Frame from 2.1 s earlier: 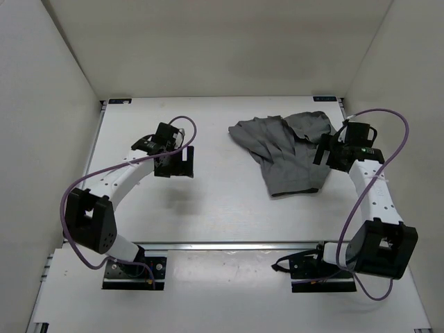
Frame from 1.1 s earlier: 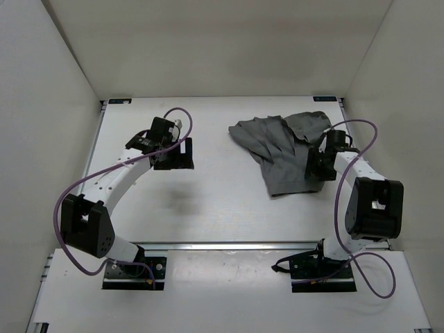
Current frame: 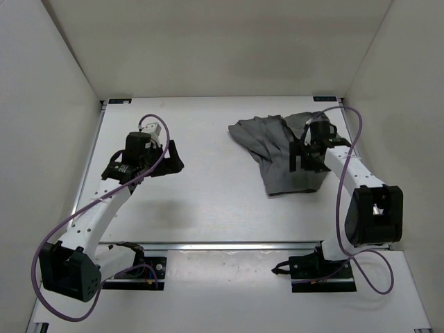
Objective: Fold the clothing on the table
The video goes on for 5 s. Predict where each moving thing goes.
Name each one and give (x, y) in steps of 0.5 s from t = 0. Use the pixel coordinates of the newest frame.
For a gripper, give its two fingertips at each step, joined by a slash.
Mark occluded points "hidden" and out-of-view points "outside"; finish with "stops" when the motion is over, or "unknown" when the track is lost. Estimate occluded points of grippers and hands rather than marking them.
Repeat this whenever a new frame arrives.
grey pleated skirt: (289, 148) (289, 148) (279, 148) (200, 139) (225, 185) (245, 161) (243, 149) (243, 149) (243, 151) (241, 155) (234, 173)
robot's left gripper: (161, 168)/(183, 165) (161, 172)/(183, 169) (163, 170)/(185, 167) (154, 153)/(176, 148) (147, 143)/(171, 136) (151, 147)/(174, 141) (165, 147)/(188, 143) (193, 153)/(211, 152) (205, 152)/(205, 152) (204, 172)/(204, 172) (193, 204)/(193, 204)
robot's right gripper: (291, 170)/(312, 170) (305, 186)/(305, 186) (272, 136)/(272, 136) (228, 105)/(228, 105) (277, 158)/(277, 158) (227, 122)/(237, 117) (264, 135)/(283, 129) (271, 177)/(287, 176) (274, 175)/(281, 175) (279, 176)/(280, 176) (273, 198)/(273, 198)

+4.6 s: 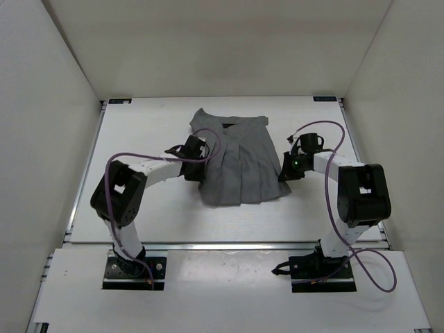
grey pleated skirt: (238, 160) (233, 176) (229, 189) (229, 189) (229, 189) (229, 189) (228, 185) (228, 169) (246, 123) (233, 158) (221, 187)
robot's left gripper: (202, 180)/(202, 180) (188, 204)/(192, 204) (165, 148)/(186, 143) (175, 133)/(192, 129) (172, 131)/(188, 127) (175, 143)/(190, 139) (184, 139)/(186, 138) (187, 123)/(188, 123) (201, 88)/(202, 88) (183, 179)/(184, 179) (177, 182)/(181, 181)
robot's right gripper: (279, 179)/(279, 179) (270, 199)/(275, 199) (262, 147)/(278, 146) (246, 135)/(260, 134) (249, 137)/(261, 137) (246, 141)/(256, 141) (248, 143)/(249, 143) (262, 129)/(262, 129) (302, 83)/(302, 83) (273, 181)/(273, 181) (254, 157)/(256, 157)

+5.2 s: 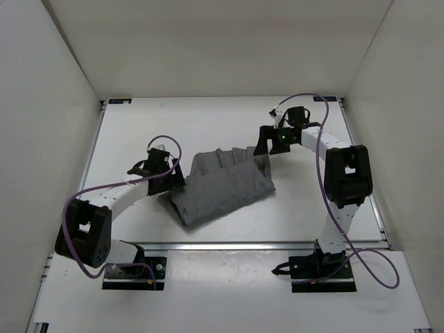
grey pleated skirt: (221, 185) (221, 185) (220, 184) (221, 180) (226, 170) (235, 161) (237, 159) (240, 165) (240, 171) (237, 170) (227, 168)
robot's left gripper: (161, 190)/(183, 183) (184, 160)/(184, 160) (195, 200)/(195, 200) (197, 192)/(197, 192) (206, 176)/(206, 176) (234, 172)/(234, 172) (240, 172)/(240, 172) (220, 170)/(220, 170) (234, 161)/(234, 161) (237, 165)/(237, 165) (238, 162)/(238, 162)
robot's right gripper: (254, 153)/(268, 152) (267, 163)/(283, 160) (257, 177)/(271, 174) (247, 173)/(258, 169) (256, 171)/(257, 171) (269, 151)/(270, 151) (240, 146)/(240, 146) (272, 152)/(272, 152) (263, 172)/(264, 172) (262, 166)/(262, 166) (235, 155)/(236, 155)

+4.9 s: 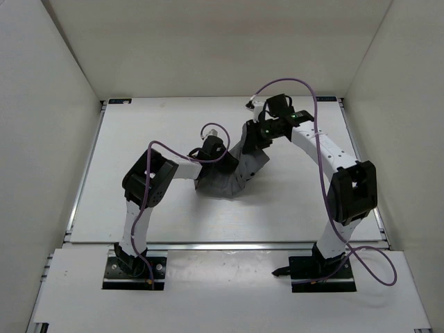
grey pleated skirt: (230, 167) (221, 169) (218, 169) (216, 170) (215, 170) (213, 168) stops
robot's left gripper: (238, 162)/(238, 162) (226, 162)/(226, 162) (195, 154)/(195, 154) (194, 188)/(194, 188) (197, 185)/(197, 185) (180, 167)/(182, 165) (219, 149)/(220, 148) (212, 163)/(213, 163) (191, 159)/(192, 159) (179, 141)/(184, 139) (195, 179)/(195, 179)
robot's right gripper: (242, 152)/(243, 151) (233, 157)/(233, 156) (233, 154)/(233, 153) (221, 158)/(221, 158) (192, 162)/(206, 156) (234, 152)/(234, 152) (233, 164)/(233, 164) (234, 167)/(234, 167) (234, 169)/(234, 169) (230, 149)/(242, 147) (233, 164)/(233, 164)

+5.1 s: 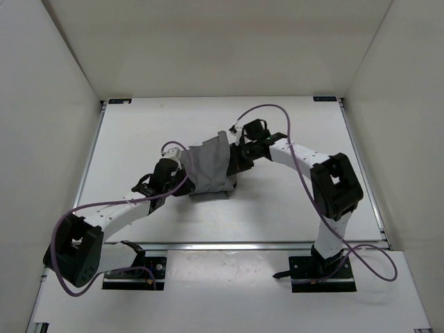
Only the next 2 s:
robot's left gripper: (194, 185)/(194, 185) (191, 187)/(192, 186) (157, 169)/(180, 164) (159, 203)/(181, 198) (161, 204)/(182, 198)
robot's right gripper: (227, 174)/(227, 174) (229, 173)/(230, 173) (259, 144)/(274, 144) (275, 180)/(294, 182) (270, 176)/(289, 178)

